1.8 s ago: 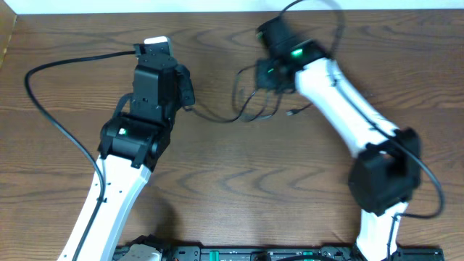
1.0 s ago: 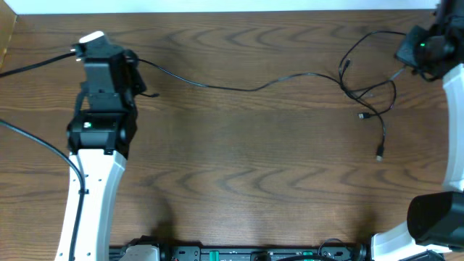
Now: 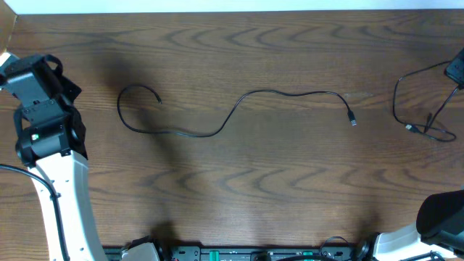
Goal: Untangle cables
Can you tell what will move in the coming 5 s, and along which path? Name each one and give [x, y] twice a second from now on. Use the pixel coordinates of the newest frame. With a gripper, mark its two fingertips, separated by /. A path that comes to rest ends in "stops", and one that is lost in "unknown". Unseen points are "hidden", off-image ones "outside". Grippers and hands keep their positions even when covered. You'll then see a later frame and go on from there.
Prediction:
thin black USB cable: [426, 109] [399, 98] hidden hidden hidden hidden hidden hidden hidden hidden hidden
robot's left gripper: [39, 88]/[44, 84] [97, 80]/[105, 74] [157, 78]/[187, 70] [200, 90]/[233, 88] [217, 94]/[250, 96] [219, 94]/[251, 96] [219, 94]/[252, 96] [202, 87]/[241, 89] [141, 81]/[178, 70] [126, 84]/[161, 69] [156, 75]/[189, 75]
robot's right gripper: outside [436, 60]/[436, 60] outside outside outside outside outside outside [370, 26]/[403, 32] [262, 60]/[295, 52] [248, 84]/[278, 81]

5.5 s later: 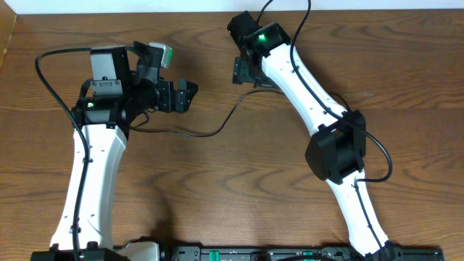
long black USB cable: [225, 116] [225, 116] [227, 116] [247, 117] [281, 115] [326, 117] [381, 131] [400, 139] [405, 142] stops
robot's left gripper: [164, 80]/[196, 88] [167, 80]/[198, 91] [167, 80]/[198, 91] [168, 82]/[198, 93] [168, 83]/[198, 93] [168, 87]/[199, 96] [168, 86]/[199, 95] [168, 86]/[199, 95] [168, 88]/[199, 96] [171, 89]/[201, 97] [174, 90]/[204, 98]
robot's right gripper: [245, 79]/[276, 84] [247, 80]/[276, 88] [247, 94]/[272, 102] [260, 98]/[260, 98] [313, 41]/[313, 41] [354, 29]/[354, 29] outside outside outside outside outside

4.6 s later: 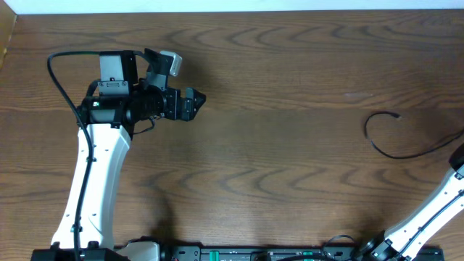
robot's right gripper: outside outside [463, 17]/outside [391, 60]/[428, 74] [373, 93]/[406, 106] [372, 106]/[406, 120] [376, 133]/[408, 152] [395, 144]/[422, 168] [408, 144]/[430, 167] [415, 145]/[434, 165] [419, 149]/[431, 162]

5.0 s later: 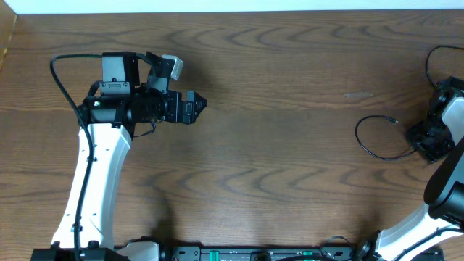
long black USB cable: [400, 142] [402, 148] [424, 99] [450, 92] [442, 96] [441, 100] stops
thin black USB cable: [441, 67] [442, 67] [448, 48] [459, 46] [458, 38] stops
robot's left gripper: [175, 95]/[205, 103] [175, 95]/[205, 103] [175, 96]/[205, 103] [175, 96]/[205, 103] [175, 95]/[205, 102] [175, 95]/[205, 102] [174, 92]/[205, 98] [163, 85]/[196, 88] [147, 64]/[183, 65] [147, 69]/[183, 69] [148, 73]/[184, 73]
robot's right gripper: [419, 149]/[431, 162] [427, 153]/[427, 153] outside outside outside outside [463, 66]/outside [371, 46]/[411, 55] [344, 48]/[384, 54] [350, 47]/[393, 51] [357, 71]/[402, 77]

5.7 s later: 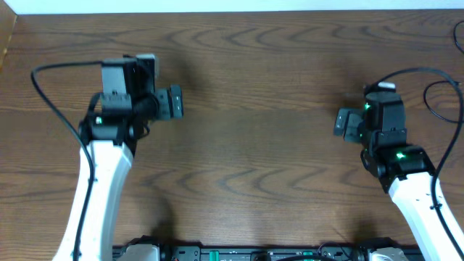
robot's left gripper: [143, 95]/[180, 95] [144, 129]/[182, 132] stops
robot's right gripper: [342, 113]/[382, 118] [352, 112]/[390, 119] [359, 119]/[399, 127] [359, 120]/[399, 128] [357, 131]/[397, 140] [364, 103]/[405, 113] [354, 98]/[400, 92] [354, 103]/[399, 100] [351, 127]/[393, 123] [348, 151]/[389, 147] [348, 152]/[388, 149]

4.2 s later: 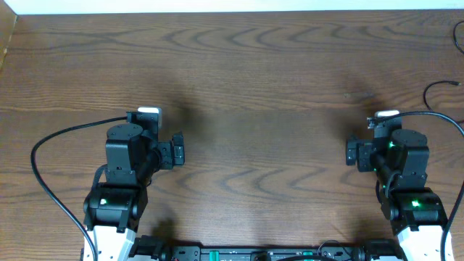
robot's left gripper: [142, 131]/[180, 134] [142, 131]/[180, 134] [142, 131]/[180, 134] [128, 146]/[170, 149] [114, 173]/[158, 172] [118, 172]/[160, 170] [127, 153]/[166, 151] [128, 148]/[167, 145] stops
robot's right gripper: [350, 135]/[391, 132] [348, 152]/[388, 149] stops

